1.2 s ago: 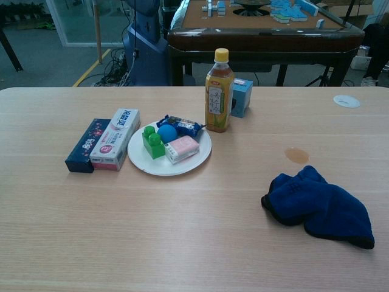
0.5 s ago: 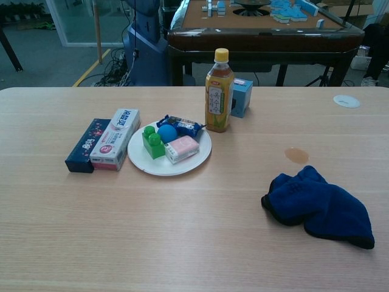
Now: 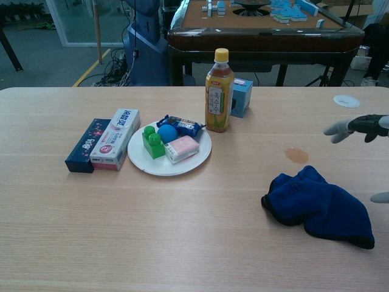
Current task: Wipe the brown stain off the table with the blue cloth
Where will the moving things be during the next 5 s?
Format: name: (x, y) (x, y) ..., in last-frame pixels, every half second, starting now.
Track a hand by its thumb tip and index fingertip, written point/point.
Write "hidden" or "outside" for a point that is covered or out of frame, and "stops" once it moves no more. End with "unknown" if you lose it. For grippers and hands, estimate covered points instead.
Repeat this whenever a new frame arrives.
blue cloth: (320, 207) (320, 207) (322, 195) (326, 158) (320, 149) (306, 163) (303, 168) (309, 164) (309, 164) (300, 179) (320, 175)
right robot hand: (371, 198)/(325, 133) (328, 209)/(287, 156) (313, 196)/(287, 158) (311, 143)/(304, 120) (306, 137)/(300, 117) (289, 158)/(283, 138) (286, 165)/(279, 144) (293, 159)/(286, 139) (292, 160)/(286, 141) (282, 175)/(274, 155) (304, 169)/(295, 149)

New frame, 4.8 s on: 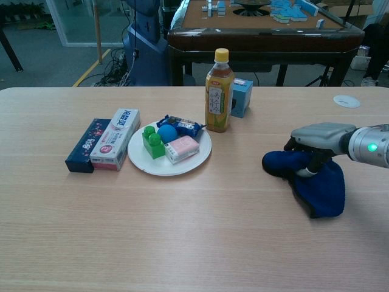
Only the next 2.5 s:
blue cloth: (311, 179) (334, 170) (305, 195) (284, 192) (269, 218) (269, 218)
right robot hand: (295, 173)/(286, 152) (318, 164)/(309, 144) (284, 192)/(274, 170) (266, 181)/(253, 154) (301, 182)/(260, 107) (367, 156)/(330, 85)

